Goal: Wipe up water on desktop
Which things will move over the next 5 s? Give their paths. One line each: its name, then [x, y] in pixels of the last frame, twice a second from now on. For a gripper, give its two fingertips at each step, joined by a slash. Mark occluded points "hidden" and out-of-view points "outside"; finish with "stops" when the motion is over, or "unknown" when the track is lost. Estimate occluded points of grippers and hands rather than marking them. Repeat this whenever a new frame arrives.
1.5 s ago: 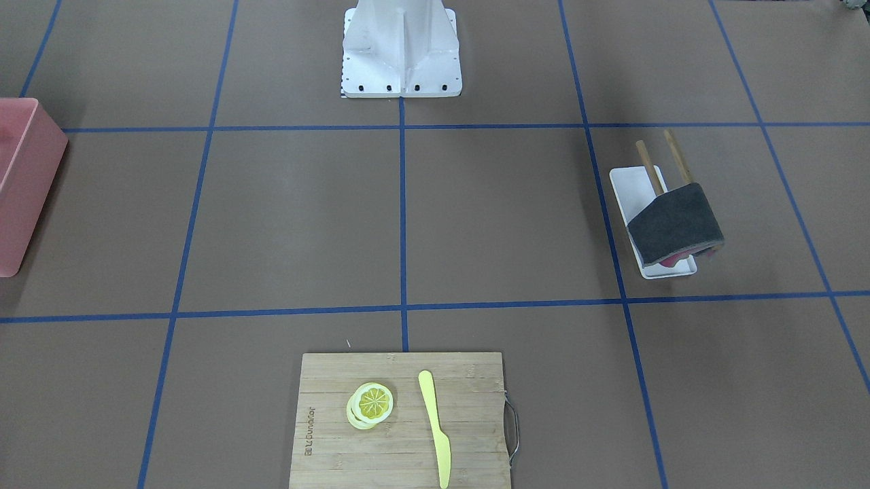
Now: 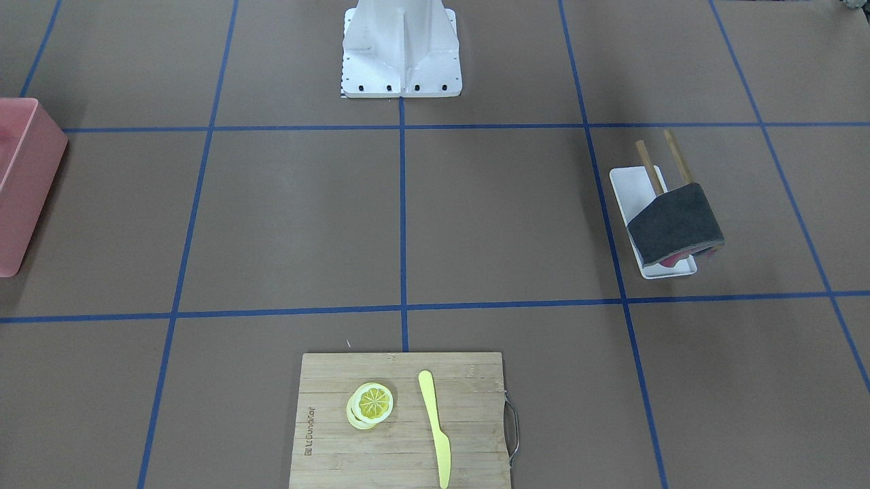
robot's left gripper: outside outside outside outside outside outside outside [850, 176]/[814, 180] [803, 181]/[764, 182] [760, 193]/[721, 196] [744, 196]/[705, 198]

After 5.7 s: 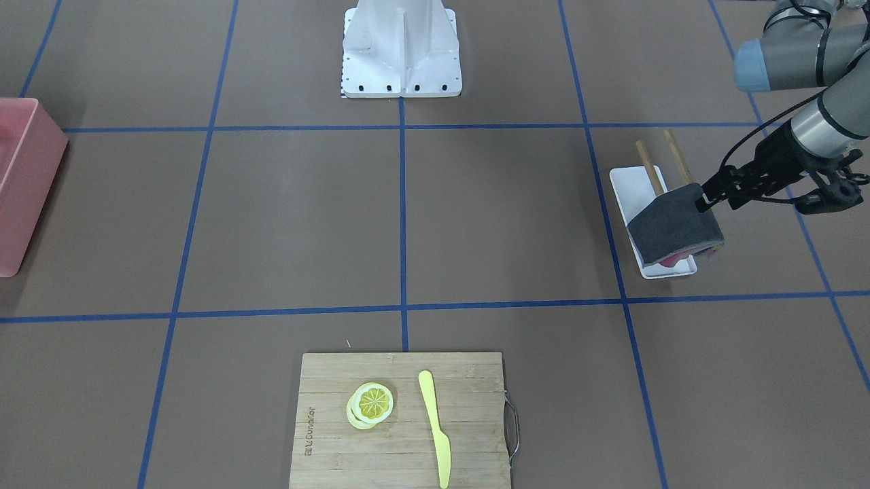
gray and pink cloth: [674, 225] [674, 225] [674, 225] [675, 225] [676, 225] [679, 224] [711, 219] [730, 218] [688, 228] [646, 239] [600, 248]
robot's left gripper: [731, 206]/[698, 208] [725, 207]/[697, 209] [717, 209]/[691, 211] [713, 212]/[693, 214] [707, 213]/[698, 213] [708, 210]/[707, 210] [732, 207]/[731, 207] [771, 195]/[770, 195] [746, 202]/[745, 202] [688, 209]/[688, 210] [614, 232]/[613, 232]
robot's right gripper: outside outside outside outside outside outside outside outside outside outside [28, 220]/outside

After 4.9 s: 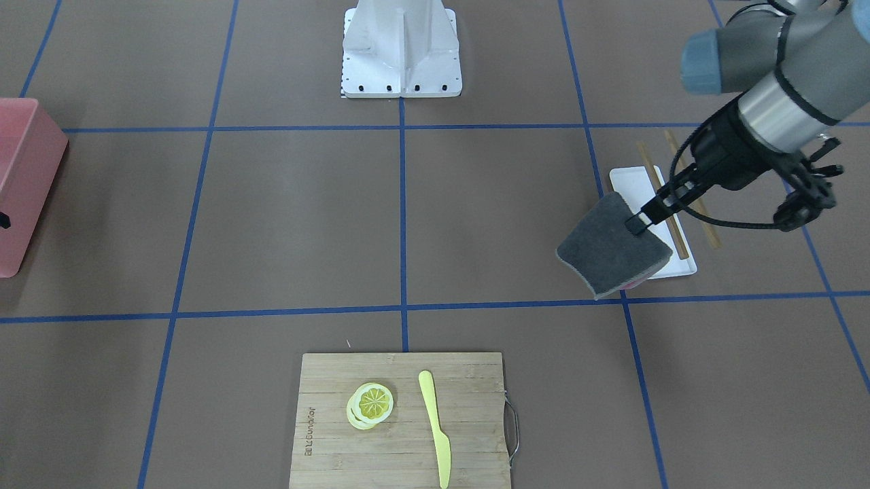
gray and pink cloth: [613, 247] [555, 249] [496, 251] [438, 253] [405, 239] [373, 224] [355, 214] [357, 213] [358, 211] [355, 212] [315, 234]
robot's left gripper: [634, 229]/[634, 229] [550, 231]/[549, 232] [490, 231]/[489, 232] [441, 235]/[440, 236] [395, 214]/[394, 214] [366, 198]/[365, 199] [354, 192]/[353, 193] [352, 191]/[351, 192] [350, 190]/[348, 191] [350, 192]/[343, 196] [375, 183]/[332, 205]
robot's right gripper: [7, 222]/outside [115, 207]/[63, 248] [211, 197]/[164, 240] [284, 194]/[244, 234] [325, 184]/[287, 223] [343, 178]/[306, 215] [346, 178]/[309, 214] [348, 184]/[323, 209] [341, 194]/[340, 195] [340, 195]/[339, 196] [321, 206]/[320, 207]

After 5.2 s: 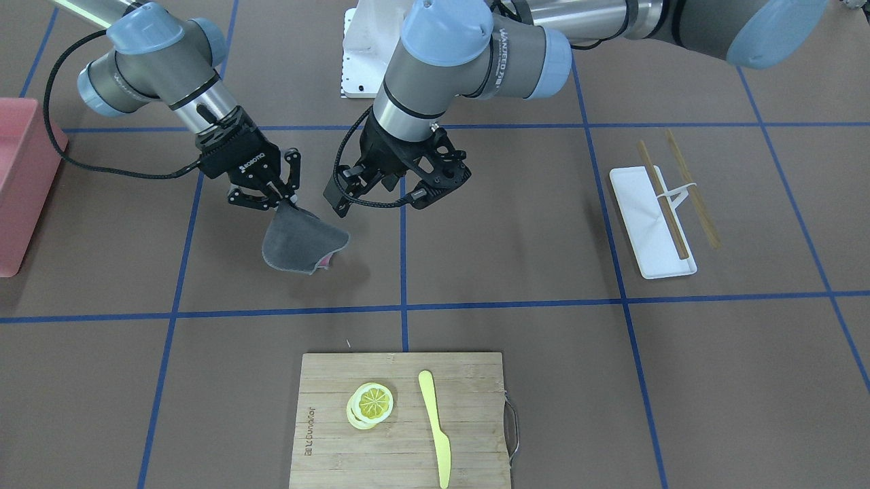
gray and pink cloth: [302, 242] [202, 270] [168, 267] [143, 261] [123, 252] [164, 208] [205, 165] [186, 186] [157, 217] [146, 234] [137, 250]
robot's left gripper: [382, 187]/[338, 209] [429, 195]/[387, 219] [481, 208]/[441, 233] [508, 214]/[469, 237] [518, 217]/[479, 240] [527, 221]/[487, 243] stops
robot's right gripper: [301, 217]/[300, 218] [190, 248]/[189, 249] [91, 264]/[89, 265] [88, 243]/[87, 243] [132, 214]/[131, 215] [171, 172]/[170, 173] [212, 123]/[212, 123] [199, 139]/[198, 139] [137, 207]/[136, 208] [88, 269]/[87, 270] [107, 269]/[106, 270]

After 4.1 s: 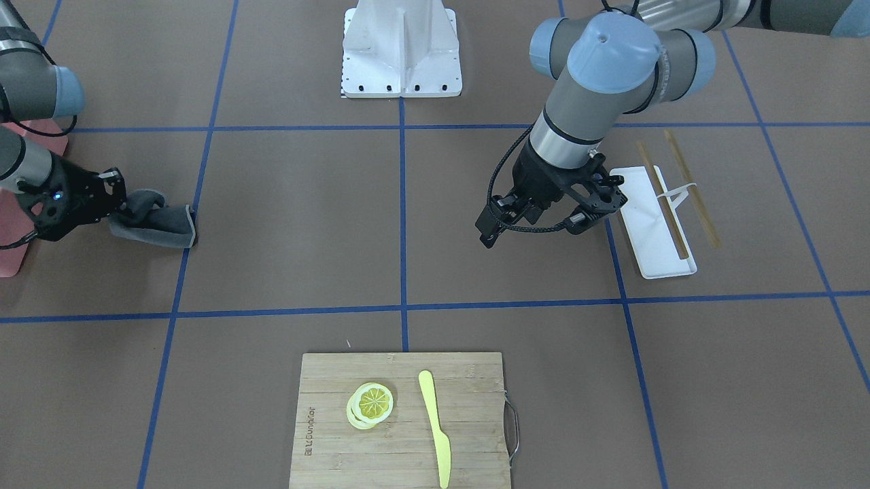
gray and pink cloth: [154, 220] [145, 236] [136, 251] [144, 211] [158, 157] [156, 186] [130, 215] [70, 244] [10, 274] hidden hidden
robot's right gripper: [132, 215]/[131, 215] [85, 274]/[84, 274] [112, 262]/[111, 263] [143, 171]/[143, 172] [155, 117]/[154, 117] [158, 160]/[157, 161] [120, 229]/[119, 230] [67, 270]/[66, 271] outside outside outside

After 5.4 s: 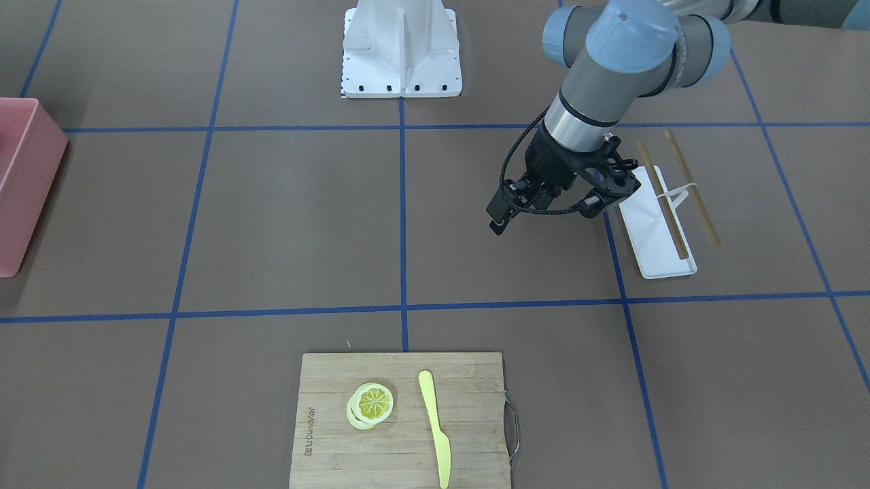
robot's left gripper: [536, 211]/[496, 230] [535, 210]/[494, 229] [535, 210]/[495, 229] [534, 208]/[494, 227] [538, 206]/[498, 224] [654, 190]/[612, 202] [832, 174]/[784, 178] outside/[857, 166] outside outside outside

